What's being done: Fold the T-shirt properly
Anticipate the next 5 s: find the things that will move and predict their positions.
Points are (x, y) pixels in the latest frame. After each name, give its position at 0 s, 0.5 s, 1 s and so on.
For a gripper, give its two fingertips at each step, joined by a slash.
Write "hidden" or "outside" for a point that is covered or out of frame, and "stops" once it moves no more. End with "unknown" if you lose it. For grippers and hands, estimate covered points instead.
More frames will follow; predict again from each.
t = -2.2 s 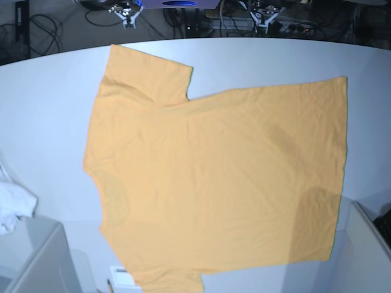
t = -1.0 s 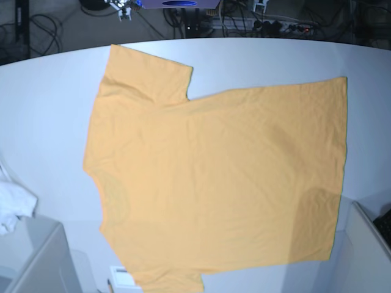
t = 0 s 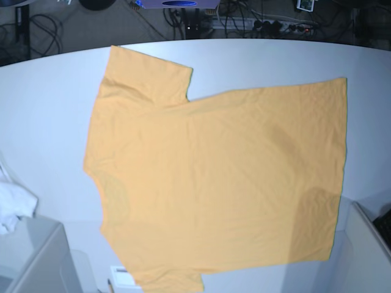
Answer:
orange T-shirt: (211, 173) (211, 173) (211, 173) (211, 173) (211, 173) (211, 173) (211, 173) (203, 166) (197, 159) stops
robot's left gripper: (297, 9)/(297, 9) (316, 48)/(315, 48) (361, 56)/(339, 64) (368, 64)/(353, 78) (360, 65)/(347, 79) (344, 79)/(332, 94) (338, 88)/(331, 97) (321, 87)/(321, 88) (323, 64)/(322, 64) (327, 81)/(327, 81) (328, 94)/(328, 94)
robot's right gripper: outside (48, 85)/(48, 85) (73, 117)/(60, 106) (99, 109)/(88, 100) (100, 101)/(100, 101) (101, 100)/(101, 100) (101, 100)/(101, 100) (87, 91)/(87, 91) (78, 70)/(78, 70) (82, 87)/(82, 87) (79, 117)/(79, 117)

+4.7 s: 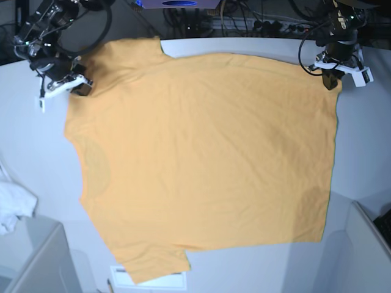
orange T-shirt: (198, 155) (199, 161) (201, 167) (202, 170) (203, 173) (203, 176) (203, 179) (203, 181) (203, 185) stops
robot's left gripper: (327, 87)/(327, 88) (329, 98)/(328, 98) (341, 91)/(341, 92) (340, 91)/(340, 91) (342, 108)/(342, 108) (343, 116)/(342, 116) (340, 126)/(339, 126) (337, 127)/(337, 128) (333, 142)/(333, 142) (329, 145)/(328, 146) (344, 149)/(325, 167)
robot's right gripper: (83, 97)/(83, 97) (79, 126)/(79, 126) (76, 120)/(76, 120) (81, 117)/(80, 117) (82, 142)/(81, 142) (88, 157)/(88, 157) (94, 170)/(94, 170) (102, 181)/(101, 180) (105, 190)/(105, 190) (104, 189)/(101, 184) (75, 186)/(70, 178)

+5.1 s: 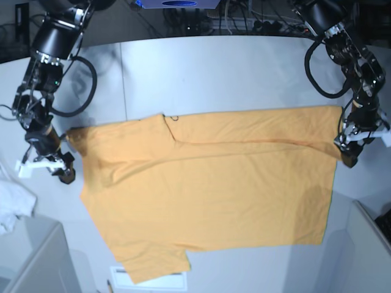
orange T-shirt: (203, 185) (203, 185) (203, 185) (203, 185) (203, 185) (203, 184) (198, 168) (197, 151) (196, 134) stops
robot's left gripper: (361, 144)/(344, 165) (349, 95)/(340, 116) (348, 98)/(338, 119) (339, 110)/(330, 131) (332, 114)/(332, 115) (331, 116)/(330, 116) (336, 103)/(336, 103) (337, 78)/(337, 79) (335, 64)/(334, 64) (335, 64)/(335, 64) (344, 58)/(329, 71)
robot's right gripper: (66, 185)/(61, 177) (88, 136)/(82, 122) (84, 137)/(81, 125) (82, 139)/(81, 134) (82, 141)/(81, 135) (84, 131)/(84, 130) (72, 113)/(72, 112) (66, 86)/(66, 85) (65, 75)/(65, 74) (65, 72)/(65, 72) (62, 68)/(62, 60)

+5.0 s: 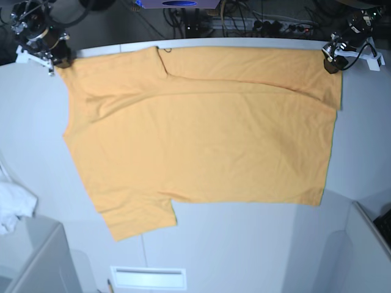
robot's left gripper: (344, 58)/(329, 71) (385, 77)/(369, 92) (370, 87)/(370, 87) (388, 82)/(388, 82) (387, 73)/(387, 73) (387, 73)/(387, 73) (382, 80)/(382, 80) (378, 144)/(364, 159) (353, 198)/(336, 212) (327, 196)/(307, 205) (327, 193)/(307, 202)
robot's right gripper: (62, 68)/(62, 60) (40, 95)/(40, 87) (62, 196)/(58, 190) (74, 207)/(61, 196) (89, 204)/(74, 196) (95, 204)/(82, 198) (89, 198)/(89, 198) (87, 202)/(87, 201) stops

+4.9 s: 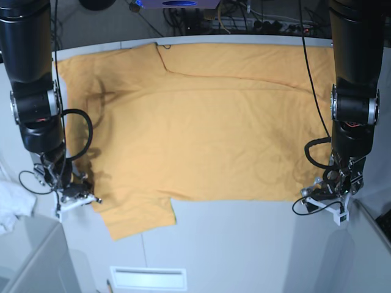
orange T-shirt: (196, 132) (196, 132) (196, 132) (196, 131) (197, 128) (194, 121) (193, 117) (194, 110) (196, 100) (197, 95) (198, 91)
robot's left gripper: (327, 194)/(307, 203) (307, 195)/(306, 195) (310, 193)/(309, 193) (320, 194)/(319, 194) (337, 192)/(336, 192) (337, 167)/(336, 168) (337, 158)/(336, 159) (339, 154)/(339, 154) (349, 137)/(348, 137) (346, 123)/(345, 123) (349, 100)/(348, 100)
robot's right gripper: (87, 204)/(87, 204) (86, 201)/(86, 201) (88, 202)/(88, 202) (89, 206)/(89, 206) (87, 203)/(86, 203) (86, 193)/(86, 193) (75, 196)/(75, 196) (66, 183)/(65, 183) (54, 175)/(54, 174) (44, 149)/(44, 149) (52, 125)/(52, 125)

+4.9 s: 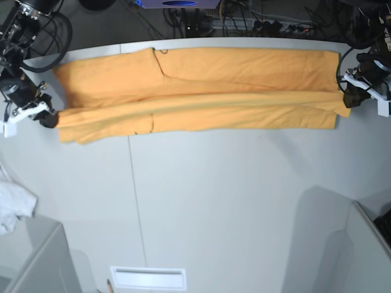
orange T-shirt: (198, 92) (198, 90) (198, 89) (197, 92) (195, 108) (192, 124) (191, 131) (191, 131) (191, 131) (192, 130) (208, 127)
robot's left gripper: (346, 105)/(345, 105) (338, 88)/(338, 88) (339, 80)/(327, 81) (337, 100)/(337, 100) (323, 100)/(323, 100) (323, 129)/(323, 129) (330, 132)/(330, 132) (349, 107)/(330, 108) (341, 122)/(322, 127) (322, 129)/(312, 132) (340, 113)/(339, 114)
robot's right gripper: (49, 130)/(49, 130) (53, 110)/(53, 110) (57, 98)/(51, 93) (71, 110)/(71, 110) (70, 116)/(70, 116) (60, 152)/(60, 152) (61, 164)/(61, 164) (72, 144)/(72, 144) (87, 144)/(87, 144) stops

